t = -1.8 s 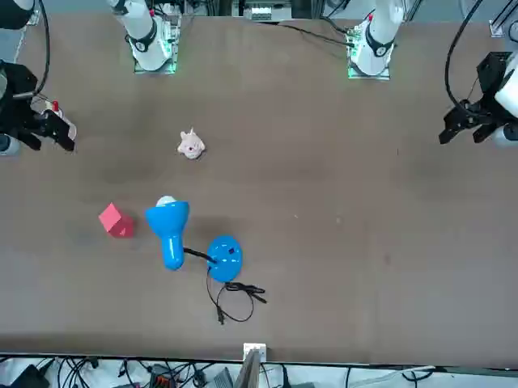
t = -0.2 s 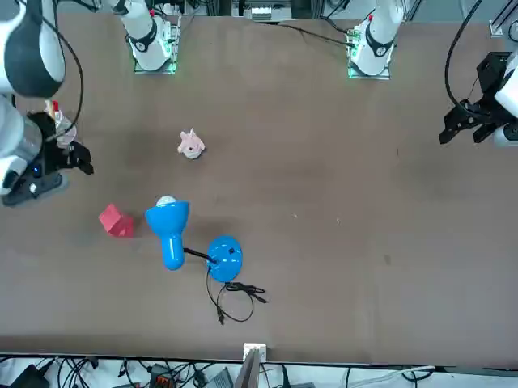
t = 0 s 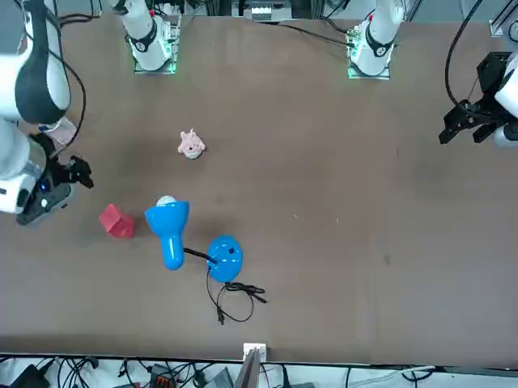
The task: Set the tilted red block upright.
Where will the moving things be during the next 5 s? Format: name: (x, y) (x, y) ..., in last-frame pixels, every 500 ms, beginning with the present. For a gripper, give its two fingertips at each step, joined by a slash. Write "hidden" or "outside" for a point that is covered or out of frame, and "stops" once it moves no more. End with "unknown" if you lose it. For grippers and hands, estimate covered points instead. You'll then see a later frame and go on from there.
left gripper: (91, 187)/(70, 183) (103, 203)/(86, 204) (117, 208)/(104, 216) stops

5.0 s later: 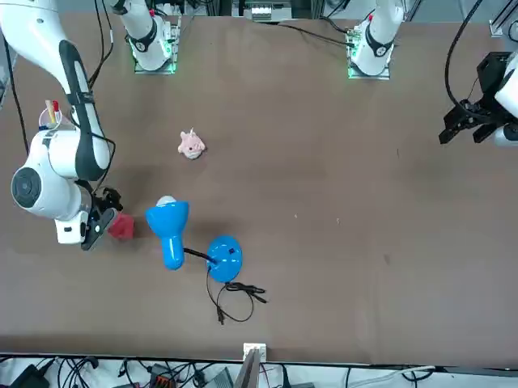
left gripper: (121, 209)/(106, 217) (119, 213)/(105, 218) (118, 218)/(105, 219) (118, 220)/(106, 219) (121, 219)/(109, 216) (121, 223)/(109, 218) stops

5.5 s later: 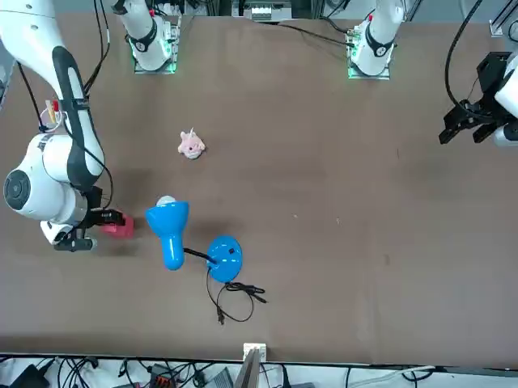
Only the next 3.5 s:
left gripper: (125, 223)/(112, 218) (125, 222)/(110, 219) (113, 221)/(92, 222) (101, 214)/(74, 217) (85, 195)/(55, 199) (73, 173)/(39, 177) (72, 158)/(37, 161) (79, 145)/(43, 149)

